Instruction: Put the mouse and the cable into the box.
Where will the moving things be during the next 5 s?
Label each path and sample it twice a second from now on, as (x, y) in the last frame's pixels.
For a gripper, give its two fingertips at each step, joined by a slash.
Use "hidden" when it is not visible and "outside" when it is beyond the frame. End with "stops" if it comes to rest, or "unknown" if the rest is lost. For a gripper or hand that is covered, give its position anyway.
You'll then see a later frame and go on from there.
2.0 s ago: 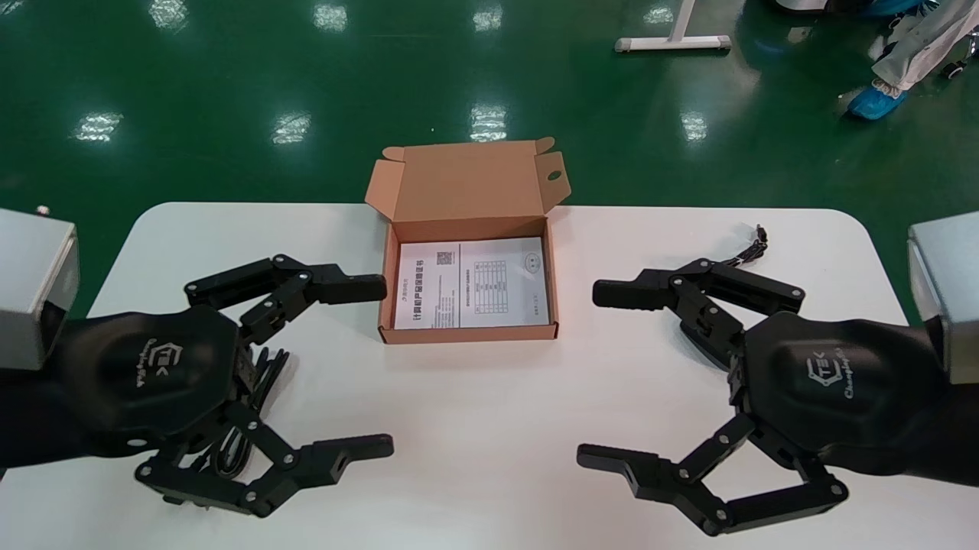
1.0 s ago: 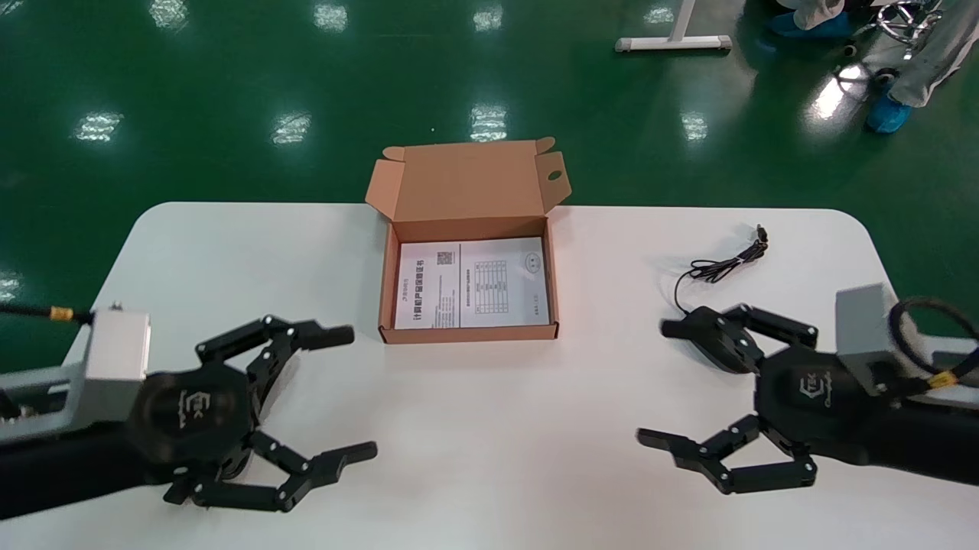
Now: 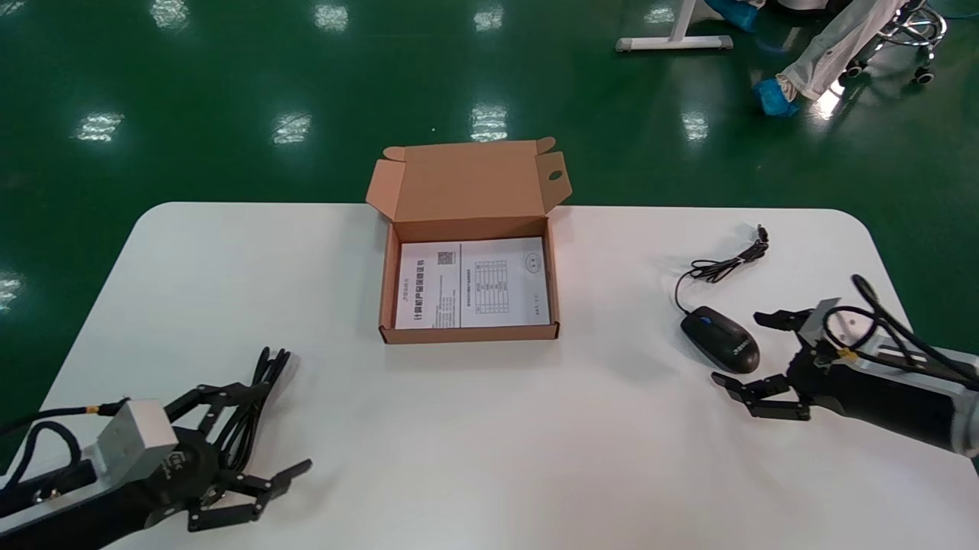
black wired mouse: (719, 336) (719, 334) (719, 332) (719, 330) (719, 330) (719, 330) (718, 331) (718, 331) (719, 310) (729, 201) (738, 92)
bundled black power cable: (233, 438) (233, 438) (233, 438) (233, 438) (233, 438) (233, 438) (239, 437) (245, 435) (249, 423) (246, 369) (242, 315)
robot's left gripper: (305, 462)/(275, 397) (272, 459)/(236, 403) (254, 467)/(216, 415) (246, 475)/(206, 426) (248, 480)/(209, 432) (248, 480)/(208, 432) (248, 476)/(212, 433) (247, 464)/(224, 437) (243, 453)/(234, 443) (232, 402)/(227, 397) (225, 330)/(220, 325)
robot's right gripper: (721, 365)/(756, 319) (712, 351)/(748, 309) (703, 342)/(739, 302) (699, 336)/(736, 296) (700, 344)/(737, 305) (703, 352)/(740, 315) (703, 350)/(737, 315) (703, 342)/(728, 317) (705, 332)/(725, 313) (717, 264)/(741, 246) (720, 111)/(751, 90)

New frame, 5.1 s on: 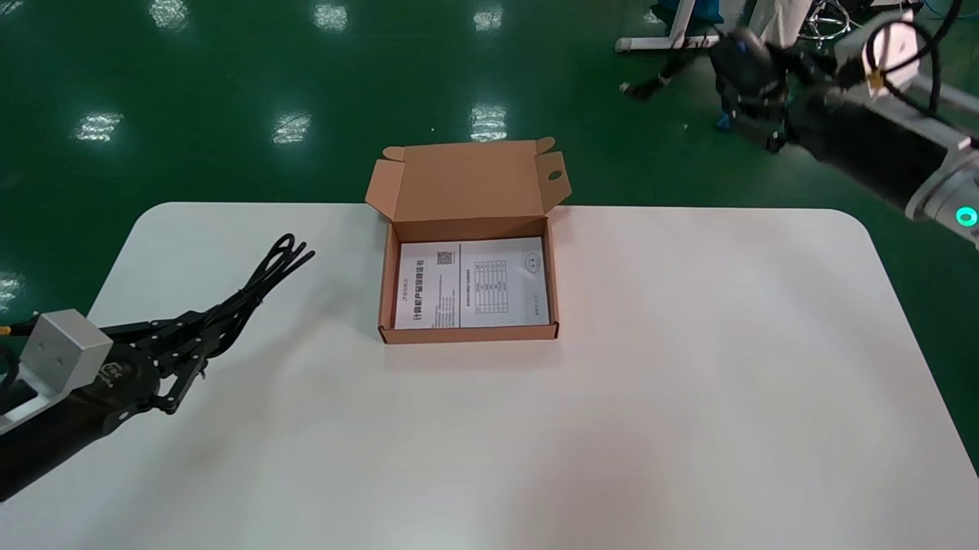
black wired mouse: (740, 70) (667, 126) (593, 181) (538, 229) (511, 267) (506, 298) (511, 289) (515, 280) stops
bundled black power cable: (242, 304) (243, 292) (244, 281) (243, 276) (238, 282) (234, 284) (236, 285) (238, 286) (338, 257) (429, 246) (465, 251)
robot's left gripper: (225, 321)/(220, 317) (230, 286)/(225, 282) (234, 283)/(229, 279) (231, 288)/(226, 283) (224, 296)/(218, 292) (216, 299)/(211, 295) (220, 301)/(214, 297) (224, 298)/(219, 294) (308, 268)/(304, 262) (423, 245)/(421, 239) (445, 252)/(444, 245)
robot's right gripper: (711, 86)/(742, 63) (616, 83)/(642, 52) (565, 145)/(587, 107) (526, 228)/(543, 190) (497, 274)/(509, 237) (502, 304)/(511, 272) (506, 308)/(515, 274) (505, 294)/(519, 250) (526, 272)/(548, 214) stops

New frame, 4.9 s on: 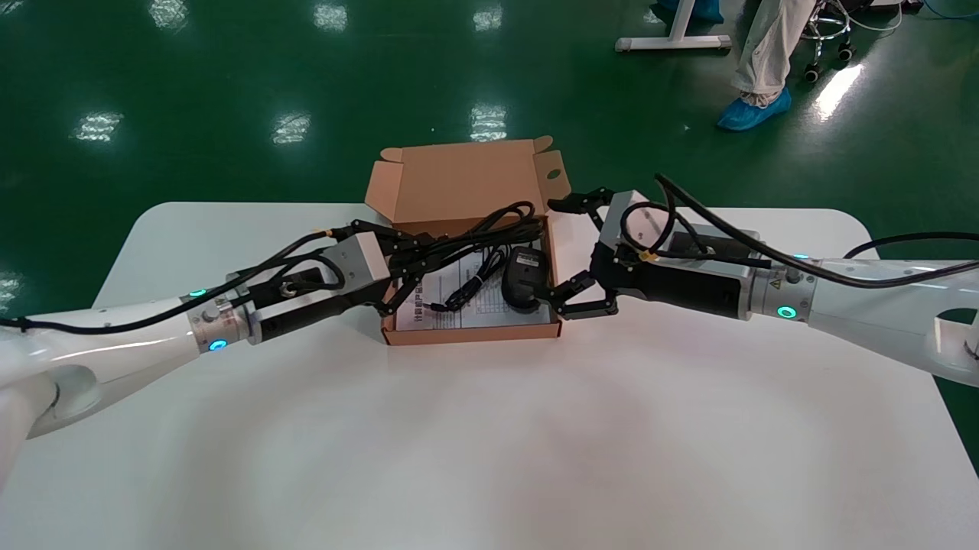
bundled black power cable: (465, 244) (467, 275) stops
robot's left gripper: (445, 251)/(443, 245) (436, 240)/(431, 227) (402, 204)/(380, 170) (397, 210)/(360, 151) (394, 237)/(357, 160) (391, 307)/(366, 211) (379, 431)/(375, 305) (375, 459)/(375, 326) (376, 447)/(375, 317) stops
robot's right gripper: (529, 271)/(553, 211) (531, 259)/(556, 199) (554, 164)/(597, 112) (591, 146)/(637, 91) (611, 177)/(652, 110) (611, 267)/(640, 179) (602, 415)/(613, 293) (601, 437)/(610, 309) (603, 428)/(612, 303) stops

